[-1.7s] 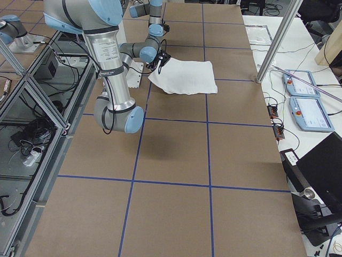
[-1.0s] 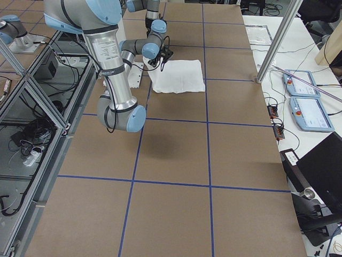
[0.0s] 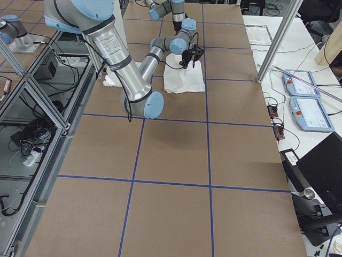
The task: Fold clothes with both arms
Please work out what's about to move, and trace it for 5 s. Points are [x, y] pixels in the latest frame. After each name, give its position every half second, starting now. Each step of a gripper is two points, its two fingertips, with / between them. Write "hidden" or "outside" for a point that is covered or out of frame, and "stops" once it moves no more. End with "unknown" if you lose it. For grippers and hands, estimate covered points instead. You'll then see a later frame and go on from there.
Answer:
white cloth: [184, 73] [186, 73] [188, 73] [189, 73] [190, 74] [191, 75] stops
robot's left gripper: [181, 50]/[182, 50] [192, 52]/[192, 52] [196, 53]/[196, 53] [197, 52]/[198, 52] [196, 49]/[202, 51] [200, 44]/[206, 47] [199, 41]/[204, 44] stops
robot's right gripper: [185, 68]/[185, 69] [192, 70]/[192, 70] [196, 70]/[196, 70] [200, 69]/[198, 71] [205, 66]/[199, 73] [207, 67]/[202, 76] [211, 74]/[205, 82] [208, 76]/[203, 83] [204, 80]/[201, 83] [207, 81]/[204, 84] [206, 83]/[205, 84]

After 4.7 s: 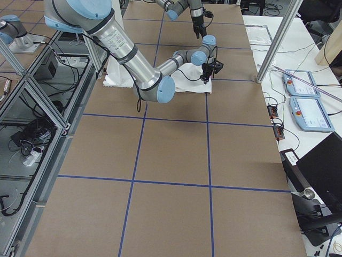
robot's left gripper: [198, 39]/[203, 42] [198, 39]/[203, 42] [198, 39]/[203, 42] [198, 39]/[203, 42] [198, 39]/[203, 42] [198, 39]/[203, 42] [198, 39]/[203, 42] [200, 36]/[204, 39] [202, 20]/[204, 23] [205, 1]/[204, 7] outside
robot's right gripper: [207, 82]/[205, 84] [206, 83]/[206, 83] [206, 85]/[206, 85] [200, 90]/[200, 90] [203, 88]/[202, 88] [207, 88]/[206, 88] [211, 87]/[206, 91] [221, 88]/[216, 96] [226, 107]/[225, 119] [220, 138]/[223, 153] [208, 159]/[212, 178]

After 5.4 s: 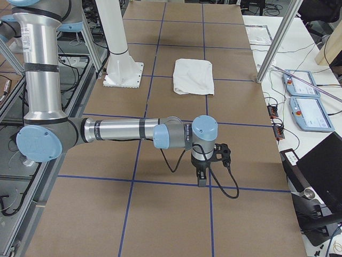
robot's right gripper: [199, 165]/[201, 184] [195, 166]/[197, 185] [196, 163]/[197, 182] [196, 163]/[196, 182] [190, 165]/[189, 184] [185, 167]/[182, 185] stops

